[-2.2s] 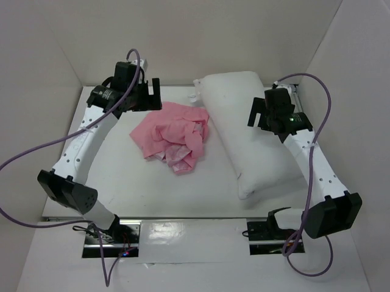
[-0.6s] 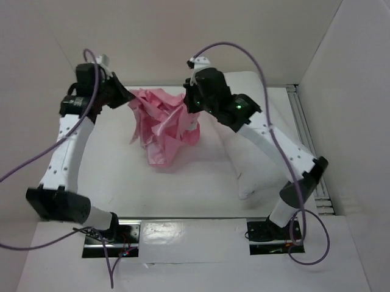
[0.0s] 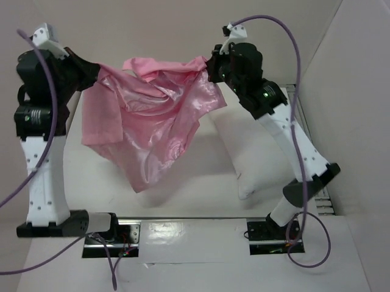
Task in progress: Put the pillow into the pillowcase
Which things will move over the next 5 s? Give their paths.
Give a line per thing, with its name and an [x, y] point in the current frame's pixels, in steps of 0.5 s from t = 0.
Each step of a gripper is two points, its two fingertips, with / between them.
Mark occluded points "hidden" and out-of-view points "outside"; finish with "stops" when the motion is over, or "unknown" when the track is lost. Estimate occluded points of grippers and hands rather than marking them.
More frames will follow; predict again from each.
pink pillowcase: [149, 114] [140, 141] [139, 149] [146, 150] [158, 152] [155, 152] [155, 152] [157, 150] [158, 146] [151, 133] [157, 122]
robot's left gripper: [98, 65]/[98, 65] [108, 116]/[125, 107] [115, 161]/[130, 150] [160, 166]/[174, 160] [156, 124]/[172, 121] [135, 160]/[152, 157] [136, 158]/[144, 157] [133, 141]/[133, 141] [117, 119]/[117, 119] [105, 91]/[105, 91] [68, 45]/[68, 45]
robot's right gripper: [206, 64]/[206, 64] [190, 112]/[208, 108] [176, 140]/[196, 132] [186, 138]/[207, 130] [202, 137]/[223, 131] [170, 189]/[186, 177] [167, 191]/[183, 179] [156, 207]/[170, 191] [152, 200]/[152, 200] [166, 145]/[166, 145] [229, 84]/[229, 84]

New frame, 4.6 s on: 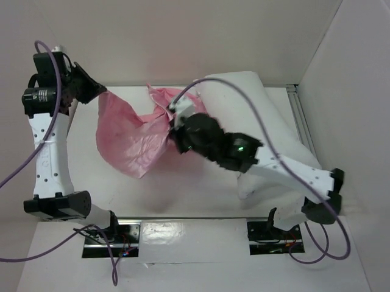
pink pillowcase: [148, 128] [159, 121] [152, 134] [158, 150] [160, 152] [159, 150] [159, 149] [156, 136] [155, 131] [144, 136] [137, 141]
robot's left gripper: [105, 88]/[105, 88] [63, 45]/[63, 45] [52, 26]/[52, 26] [97, 79]/[101, 75] [125, 126]/[142, 119] [126, 178]/[143, 171] [127, 164]/[127, 164] [114, 151]/[128, 138] [123, 130]/[123, 130] [104, 131]/[104, 131] [103, 143]/[103, 143]
robot's right gripper: [169, 135]/[169, 135] [230, 83]/[230, 83] [208, 58]/[208, 58] [187, 74]/[197, 71] [190, 109]/[205, 105] [190, 190]/[207, 184] [195, 188]/[195, 188] [188, 143]/[188, 143] [178, 150]/[195, 146] [161, 158]/[176, 156] [175, 159]/[175, 159]

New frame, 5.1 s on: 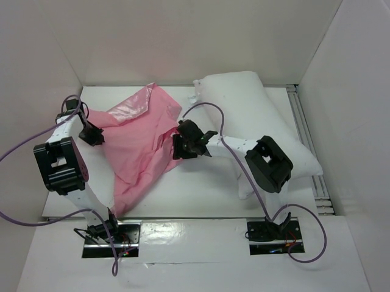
pink pillowcase: [138, 142] [138, 142] [149, 141] [150, 142] [149, 142] [148, 141] [150, 140] [145, 138] [143, 136] [143, 136] [143, 131]
white pillow: [255, 134] [255, 134] [255, 134] [255, 134] [255, 134] [255, 134] [253, 131] [230, 146] [207, 164] [204, 167] [221, 154]
robot's left gripper: [103, 143]/[103, 143] [103, 143]/[103, 143] [100, 139]/[100, 139] [105, 135]/[119, 124] [145, 151]/[163, 153] [155, 148]/[155, 148] [150, 128]/[150, 128] [149, 121]/[149, 121] [139, 115]/[139, 115] [139, 115]/[139, 115] [134, 111]/[134, 111]
robot's right gripper: [174, 158]/[183, 157] [182, 155]/[183, 155] [213, 154]/[213, 154] [183, 146]/[201, 143] [212, 123]/[233, 125] [229, 115]/[251, 117] [233, 114]/[233, 114] [236, 126]/[236, 126] [218, 154]/[237, 147] [236, 173]/[237, 173] [266, 146]/[266, 146]

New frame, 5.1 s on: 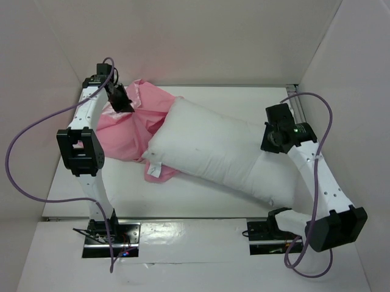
pink pillowcase: [143, 131] [143, 131] [143, 131] [143, 131] [143, 130] [143, 128] [143, 128] [143, 128] [141, 127] [136, 128] [134, 128]
white pillow: [224, 151] [224, 151] [227, 145] [236, 136] [227, 156] [227, 170] [227, 165] [228, 156] [226, 147] [227, 135] [227, 138]
robot's left gripper: [133, 111]/[133, 111] [136, 113]/[136, 113] [138, 111]/[138, 111] [137, 113]/[137, 113] [138, 107]/[138, 107] [133, 113]/[133, 113] [132, 121]/[132, 121] [134, 119]/[134, 119] [139, 127]/[139, 127] [146, 129]/[146, 129] [143, 118]/[143, 118]
robot's right gripper: [267, 149]/[267, 149] [204, 119]/[226, 119] [189, 133]/[189, 133] [228, 102]/[228, 102] [200, 150]/[200, 150] [199, 155]/[199, 155] [202, 149]/[202, 149] [194, 140]/[194, 140] [196, 117]/[196, 117] [197, 109]/[197, 109] [173, 121]/[193, 116]

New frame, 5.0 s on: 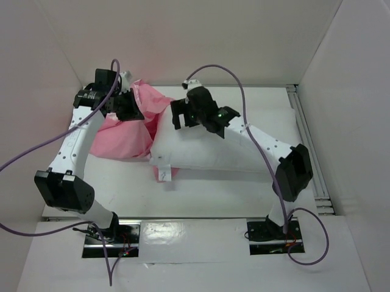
pink pillowcase: [134, 128] [134, 130] [134, 129] [130, 130] [128, 129] [127, 128] [126, 129] [128, 133] [129, 138] [131, 140] [131, 140]
white pillow: [227, 138] [228, 139] [228, 133] [221, 126] [216, 125] [217, 125] [217, 125] [218, 126] stops
robot's left gripper: [143, 118]/[143, 118] [142, 120]/[142, 120] [140, 125]/[140, 125] [139, 129]/[139, 129] [140, 126]/[140, 126] [144, 135]/[144, 135] [149, 136]/[149, 136] [161, 132]/[161, 132] [156, 132]/[157, 132] [137, 121]/[148, 116] [146, 121]/[158, 118]
robot's right gripper: [173, 122]/[193, 116] [164, 163]/[176, 145] [172, 134]/[172, 134] [160, 116]/[160, 116] [153, 133]/[153, 133] [157, 125]/[157, 125] [159, 116]/[159, 116] [161, 106]/[161, 106] [153, 122]/[153, 122] [162, 135]/[164, 135] [164, 134]/[181, 134]

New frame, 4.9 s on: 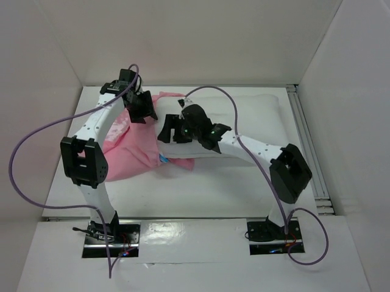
pink pillowcase: [131, 141] [129, 140] [133, 134] [136, 132] [135, 134] [133, 133] [133, 133] [133, 132] [133, 128] [134, 125] [145, 125]
white pillow: [220, 127] [219, 127] [211, 148] [208, 169] [208, 170] [208, 166] [211, 165] [216, 162] [222, 155] [222, 153] [218, 148]
robot's left gripper: [145, 122]/[157, 118] [155, 110]/[155, 110] [162, 101]/[162, 101] [181, 99]/[181, 99] [170, 103]/[187, 103] [118, 144]/[130, 137] [131, 183]/[137, 177] [143, 182]/[151, 175] [148, 169]/[161, 160] [164, 142]/[164, 142] [169, 123]/[169, 123]
robot's right gripper: [159, 137]/[174, 137] [202, 106]/[222, 109] [205, 118]/[205, 118] [207, 146]/[207, 146] [204, 141]/[204, 141] [189, 130]/[209, 125] [157, 147]/[174, 132] [170, 141]/[170, 141] [181, 126]/[181, 126] [185, 120]/[185, 120] [180, 107]/[180, 107]

